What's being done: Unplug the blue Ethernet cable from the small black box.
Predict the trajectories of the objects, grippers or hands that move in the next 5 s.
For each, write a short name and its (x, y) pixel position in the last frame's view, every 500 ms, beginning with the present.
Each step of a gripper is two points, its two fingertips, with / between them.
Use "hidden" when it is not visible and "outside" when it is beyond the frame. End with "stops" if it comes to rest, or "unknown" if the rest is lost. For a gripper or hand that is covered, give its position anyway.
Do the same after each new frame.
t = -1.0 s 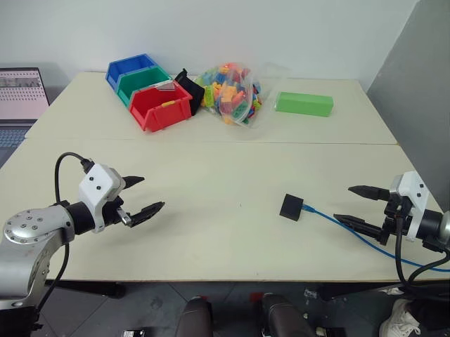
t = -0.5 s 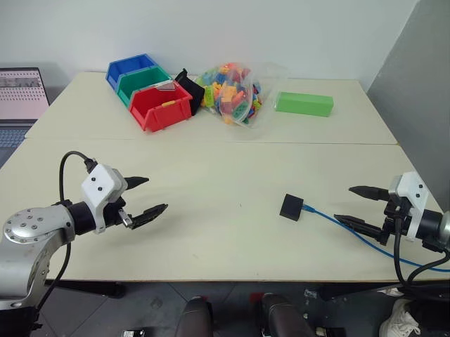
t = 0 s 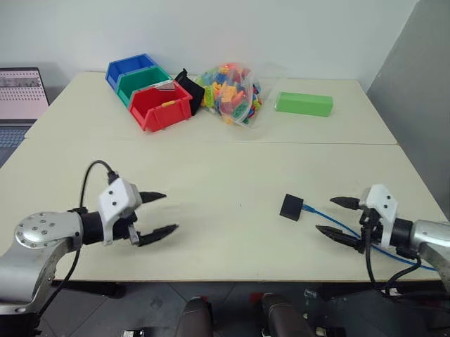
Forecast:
small black box: (291, 207) (291, 207) (289, 207) (268, 197) (233, 196) (221, 195) (217, 199) (214, 207) (211, 212) stops
blue Ethernet cable: (375, 246) (375, 246) (374, 246) (362, 223) (337, 212) (327, 209) (325, 211) (323, 215) stops
left gripper: (167, 195)/(179, 225) (193, 207)/(198, 243) (198, 208)/(203, 244) (201, 203)/(209, 231) (216, 189)/(225, 205) (225, 185)/(228, 192) (224, 190)/(224, 195) (220, 198)/(220, 204) (217, 204)/(215, 211) stops
right gripper: (330, 199)/(315, 225) (318, 201)/(304, 224) (305, 204)/(300, 215) (282, 191)/(280, 196) (246, 183)/(246, 190) (234, 181)/(235, 188) (234, 181)/(234, 192) (237, 184)/(235, 199) (238, 189)/(235, 206) (229, 195)/(225, 212) (224, 199)/(220, 216)

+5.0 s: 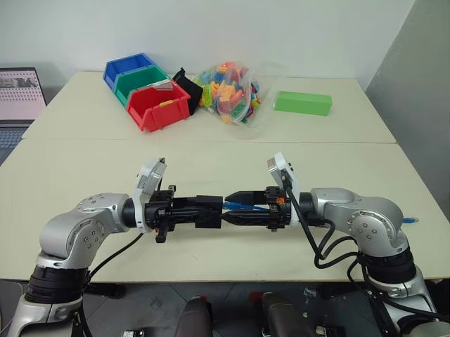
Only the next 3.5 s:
small black box: (209, 212) (209, 213) (206, 217) (179, 199) (161, 172) (149, 154) (150, 163) (150, 163)
blue Ethernet cable: (321, 217) (320, 217) (322, 220) (324, 209) (326, 205) (328, 201) stops
left gripper: (215, 204)/(214, 210) (215, 204)/(214, 211) (212, 209)/(211, 215) (184, 191)/(186, 197) (165, 164)/(169, 170) (150, 145)/(157, 151) (143, 157)/(165, 164) (124, 189)/(149, 201)
right gripper: (224, 199)/(220, 216) (224, 204)/(223, 209) (229, 210)/(228, 214) (250, 150)/(249, 154) (242, 146)/(234, 159) (231, 149)/(220, 171) (230, 157)/(219, 178) (258, 166)/(247, 186)

